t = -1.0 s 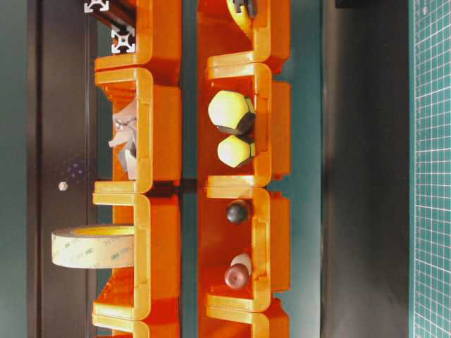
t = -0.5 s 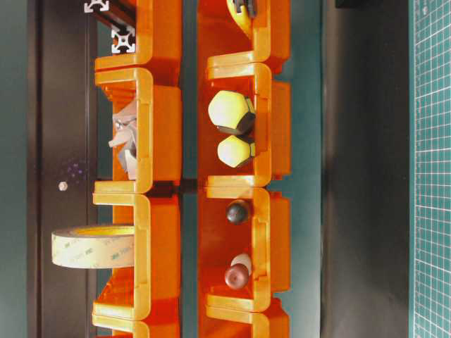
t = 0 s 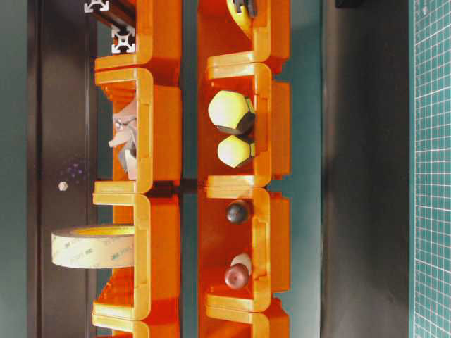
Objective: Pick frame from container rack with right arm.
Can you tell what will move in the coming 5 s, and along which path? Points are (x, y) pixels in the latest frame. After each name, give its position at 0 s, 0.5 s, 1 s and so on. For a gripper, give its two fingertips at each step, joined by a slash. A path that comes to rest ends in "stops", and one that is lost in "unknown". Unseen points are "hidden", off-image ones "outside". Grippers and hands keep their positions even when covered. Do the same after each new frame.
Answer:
black aluminium extrusion frame: (116, 14) (116, 14) (116, 14) (116, 14) (116, 14) (117, 15) (89, 6) (38, 10) (123, 18) (300, 63) (367, 106)
black robot gripper: outside outside outside outside (83, 25)/(143, 21) (110, 24)/(135, 22) outside outside outside (300, 46)/(351, 11) (332, 86)/(376, 55)

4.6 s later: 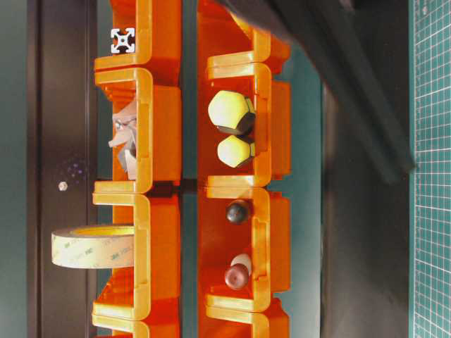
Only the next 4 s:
black aluminium extrusion frame: (342, 74) (375, 116) (409, 158) (442, 200) hidden hidden hidden hidden hidden
black robot gripper: (300, 46)/(351, 11) (341, 99)/(384, 69) (383, 151)/(417, 126) (425, 204)/(450, 184) outside outside (358, 58)/(407, 32) outside outside

